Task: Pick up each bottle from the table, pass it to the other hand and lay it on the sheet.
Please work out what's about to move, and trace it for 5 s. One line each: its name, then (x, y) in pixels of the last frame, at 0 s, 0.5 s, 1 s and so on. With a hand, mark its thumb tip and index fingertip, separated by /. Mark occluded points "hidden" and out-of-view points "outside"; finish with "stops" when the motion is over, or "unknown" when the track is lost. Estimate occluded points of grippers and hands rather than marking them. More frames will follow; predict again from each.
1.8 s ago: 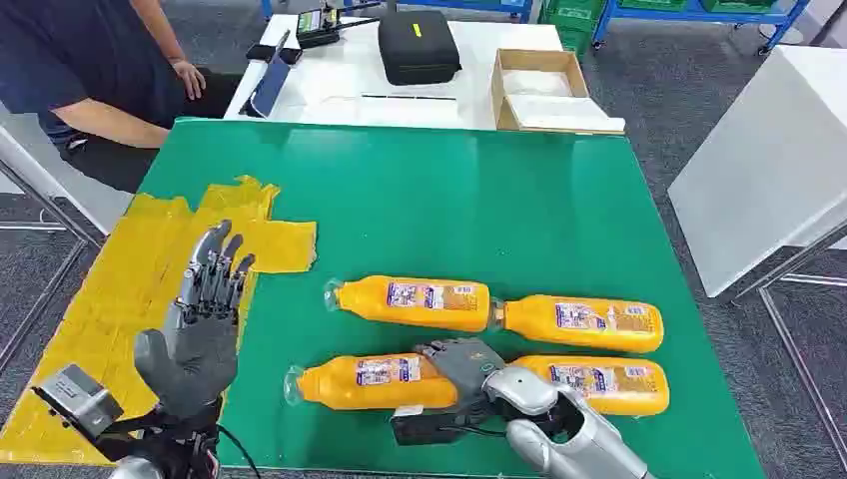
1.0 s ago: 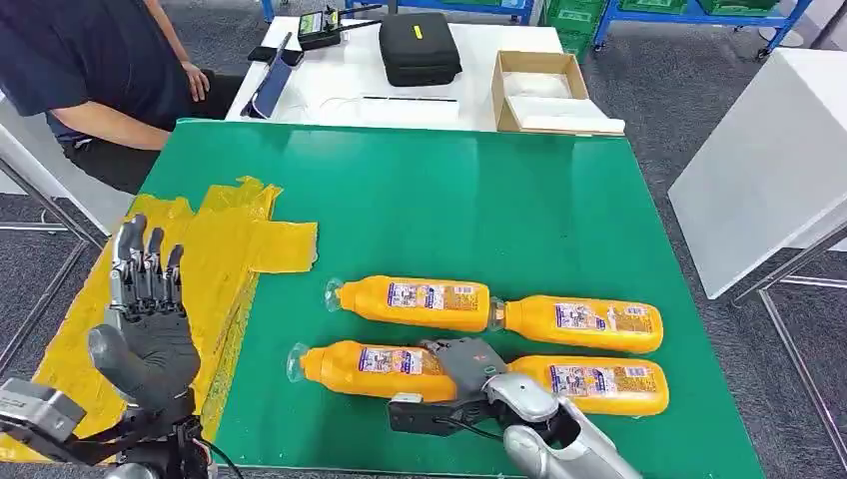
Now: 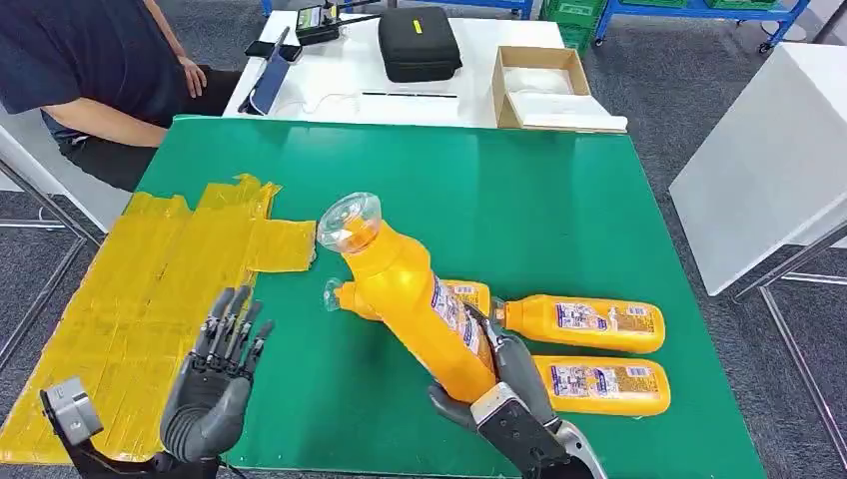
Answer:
orange juice bottle: (418, 304) (356, 352) (304, 391) (290, 396) (275, 401) (240, 390) (204, 380) (168, 369) (185, 352) (201, 345) (203, 346)
left robot hand: (242, 381)/(228, 290) (261, 417)/(257, 304) (277, 445)/(278, 319) (287, 439)/(268, 334) (296, 434)/(257, 348) (268, 424)/(239, 346) (240, 414)/(221, 344) (212, 404)/(204, 341) (229, 376)/(229, 307) (246, 372)/(252, 296) (237, 357)/(251, 276)
right robot hand: (433, 390)/(467, 308) (411, 420)/(408, 336) (392, 444)/(358, 359) (384, 448)/(346, 359) (377, 453)/(335, 359) (406, 412)/(377, 322) (435, 371)/(420, 284) (463, 331)/(462, 247) (459, 334)/(463, 254) (455, 342)/(457, 267) (449, 341)/(461, 263)

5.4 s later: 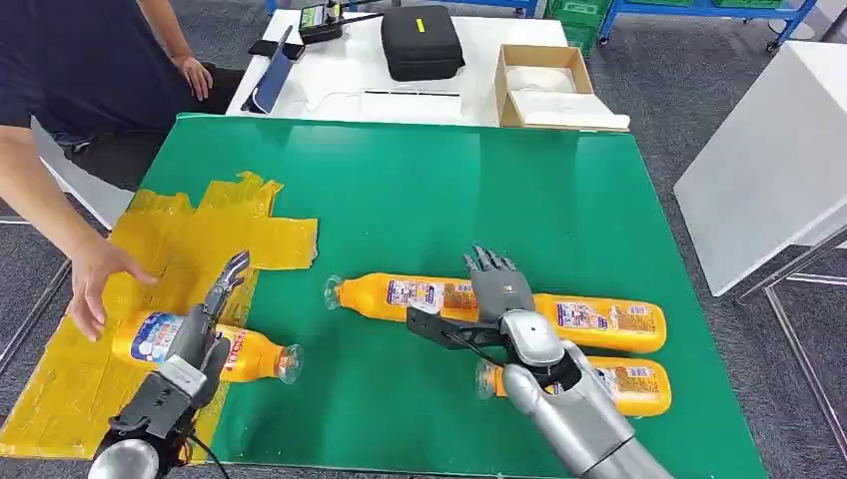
orange juice bottle: (203, 348) (176, 281) (161, 215) (231, 113) (259, 87) (271, 83) stops
orange juice bottle: (412, 302) (408, 296) (403, 305) (411, 291) (404, 258) (392, 222) (322, 298) (290, 346) (263, 390) (260, 403) (261, 405)
left robot hand: (225, 340)/(246, 257) (222, 360)/(269, 238) (218, 356)/(267, 226) (246, 346)/(263, 227) (253, 355)/(247, 250) (254, 368)/(228, 278) (281, 401)/(246, 299) (276, 415)/(249, 298) (270, 430)/(252, 299) (260, 438)/(249, 350) (255, 437)/(247, 382)
right robot hand: (443, 337)/(466, 255) (418, 323)/(434, 257) (411, 328)/(420, 276) (414, 319)/(431, 273) (408, 305)/(433, 247) (398, 291)/(431, 216) (365, 351)/(363, 275) (346, 385)/(327, 312) (331, 417)/(298, 345) (331, 428)/(296, 355) (332, 429)/(297, 358)
human hand on the left: (155, 281)/(103, 324) (138, 243)/(107, 287) (139, 198)/(127, 229) (230, 129)/(243, 149) (238, 103)/(249, 120) (221, 91)/(224, 106) (228, 94)/(230, 106) stops

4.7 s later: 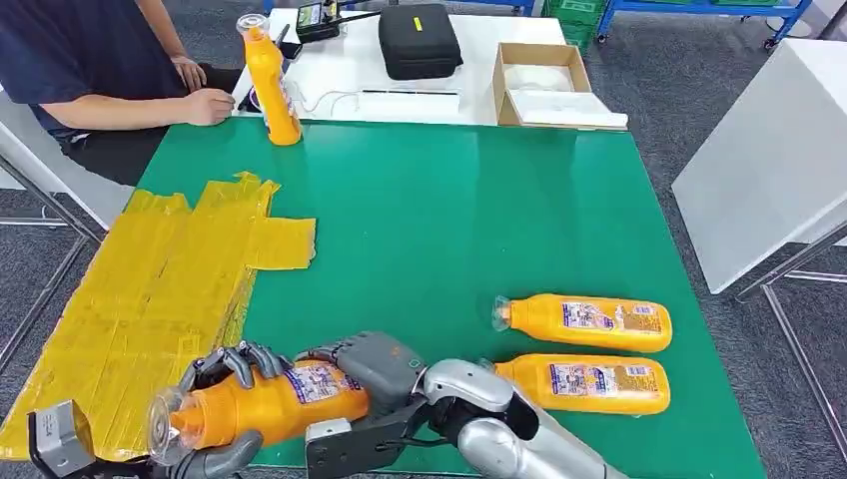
orange juice bottle: (261, 405) (262, 405) (269, 409) (273, 410) (275, 400) (269, 381) (189, 351) (191, 355) (202, 357) (236, 337) (276, 311)
left robot hand: (255, 437)/(246, 381) (255, 437)/(247, 383) (261, 435)/(255, 383) (264, 432)/(257, 382) (271, 421)/(254, 374) (278, 402)/(255, 361) (243, 365)/(225, 337) (254, 397)/(251, 349) (278, 403)/(273, 326) (244, 383)/(244, 302) (196, 359)/(204, 282)
right robot hand: (331, 429)/(296, 357) (332, 429)/(298, 358) (337, 434)/(303, 366) (341, 437)/(300, 367) (347, 438)/(320, 347) (340, 435)/(316, 340) (399, 458)/(383, 345) (448, 475)/(436, 359) (460, 477)/(440, 365) (482, 477)/(466, 372) (508, 477)/(499, 380)
human hand on the left: (230, 95)/(232, 106) (230, 95)/(232, 106) (230, 95)/(232, 106) (230, 95)/(232, 106) (230, 95)/(232, 106) (230, 95)/(232, 106) (230, 95)/(232, 106) (230, 95)/(232, 106) (232, 97)/(235, 108) (234, 120)/(236, 132) (235, 149)/(236, 162)

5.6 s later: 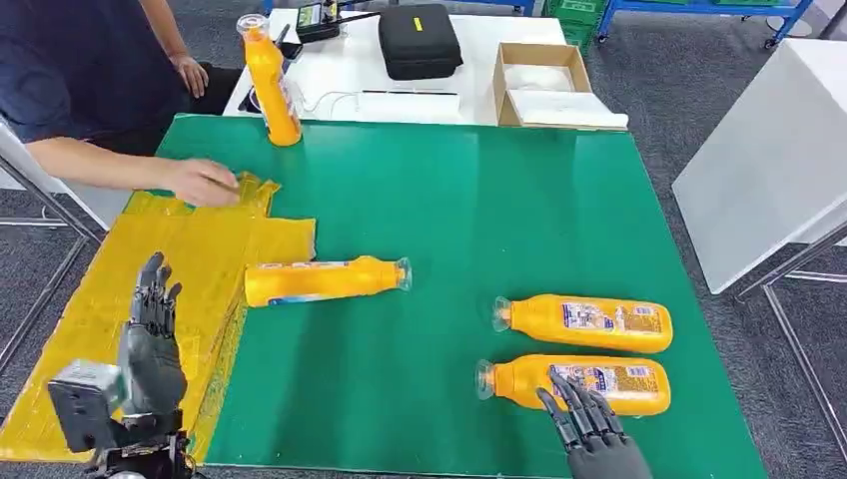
orange juice bottle: (324, 281) (307, 277) (195, 184) (200, 148) (205, 113) (211, 92) (219, 94) (227, 92) stops
orange juice bottle: (578, 385) (578, 385) (578, 385) (574, 383) (570, 380) (550, 377) (507, 373) (473, 328) (451, 281) (376, 279) (327, 315)
left robot hand: (138, 331)/(155, 257) (82, 367)/(143, 277) (94, 377)/(168, 282) (103, 362)/(176, 273) (111, 348)/(184, 265) (131, 344)/(195, 262) (167, 355)/(208, 270) (213, 378)/(224, 287) (268, 391)/(254, 289) (290, 383)/(266, 285) (281, 377)/(247, 293)
right robot hand: (540, 477)/(539, 390) (592, 464)/(588, 367) (602, 439)/(615, 347) (601, 433)/(613, 349) (599, 427)/(610, 352) (582, 424)/(589, 354) (541, 424)/(540, 354) (501, 396)/(517, 321) (477, 351)/(494, 275) (425, 340)/(423, 265) (393, 365)/(373, 287)
human hand on the left: (237, 183)/(237, 198) (265, 250)/(251, 277) (153, 155)/(152, 171) (174, 142)/(182, 159) (195, 128)/(211, 146) (208, 118)/(225, 135) (208, 111)/(216, 126) (212, 107)/(214, 119) stops

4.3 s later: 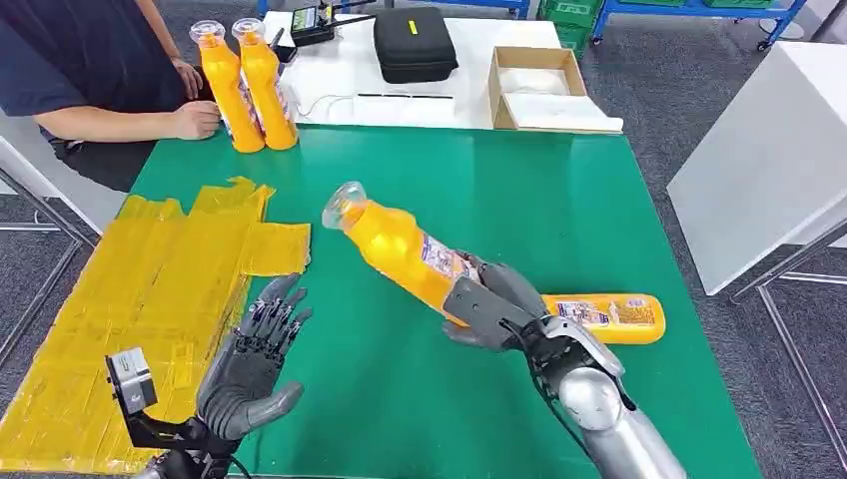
orange juice bottle: (409, 257) (326, 312) (328, 319) (331, 326) (333, 332) (320, 338) (285, 350) (262, 364) (258, 368) stops
left robot hand: (298, 388)/(279, 279) (279, 376)/(246, 294) (284, 380)/(248, 291) (289, 384)/(250, 288) (294, 388)/(251, 284) (297, 391)/(268, 275) (289, 405)/(272, 273) (294, 420)/(281, 279) (303, 423)/(285, 293) (308, 421)/(280, 310) (312, 418)/(275, 327)
right robot hand: (446, 327)/(458, 253) (394, 360)/(372, 283) (391, 373)/(374, 292) (387, 386)/(376, 301) (384, 400)/(379, 310) (374, 406)/(365, 312) (352, 419)/(333, 321) (337, 429)/(313, 332) stops
human hand on the left: (217, 106)/(218, 118) (217, 106)/(220, 118) (217, 106)/(220, 118) (218, 106)/(221, 118) (218, 106)/(221, 118) (218, 106)/(221, 118) (218, 106)/(221, 118) (218, 106)/(221, 118) (241, 87)/(245, 93) (278, 55)/(285, 53) (315, 23)/(326, 12)

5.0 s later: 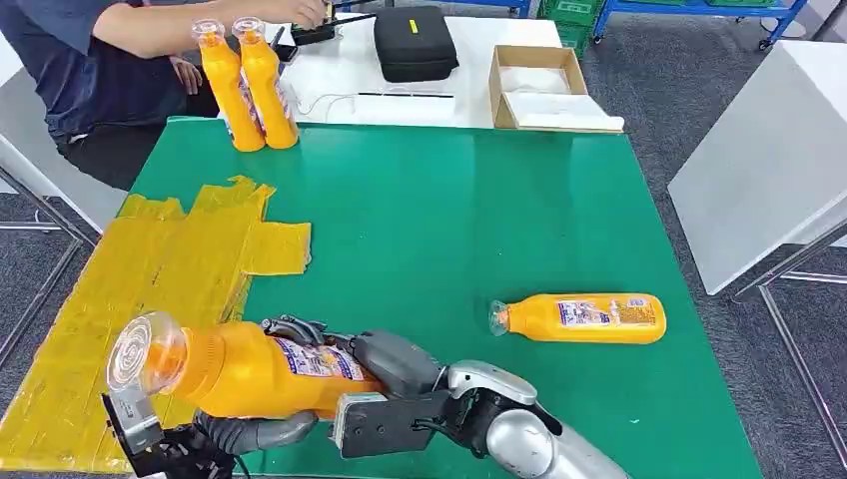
orange juice bottle: (251, 371) (241, 356) (230, 342) (222, 358) (222, 360) (231, 322) (234, 275) (228, 218) (208, 147) (193, 90) (196, 91)
left robot hand: (312, 418)/(275, 327) (270, 399)/(240, 323) (228, 380)/(206, 318) (223, 386)/(217, 333) (227, 387)/(224, 327) (223, 372)/(209, 297) (208, 360)/(197, 288) (194, 351)/(190, 280) (182, 344)/(187, 271) (173, 337)/(187, 262) (176, 331)/(197, 258)
right robot hand: (335, 431)/(318, 336) (386, 436)/(366, 342) (437, 440)/(415, 348) (491, 440)/(469, 346) (529, 438)/(509, 343) (552, 432)/(543, 340) (592, 422)/(605, 332) (617, 405)/(643, 322) (617, 378)/(641, 312) (615, 356)/(638, 301) (606, 350)/(627, 289)
human hand on the left: (315, 23)/(326, 12) (354, 54)/(366, 49) (393, 85)/(407, 86) (402, 92)/(416, 95) (402, 93)/(417, 95) outside outside (205, 196)/(201, 233) (201, 155)/(208, 179) (196, 120)/(211, 135) (191, 113)/(199, 127)
human hand on the right: (201, 82)/(196, 93) outside outside outside outside (205, 81)/(200, 93) (203, 83)/(199, 95) (203, 83)/(199, 97) outside outside (299, 7)/(311, 5)

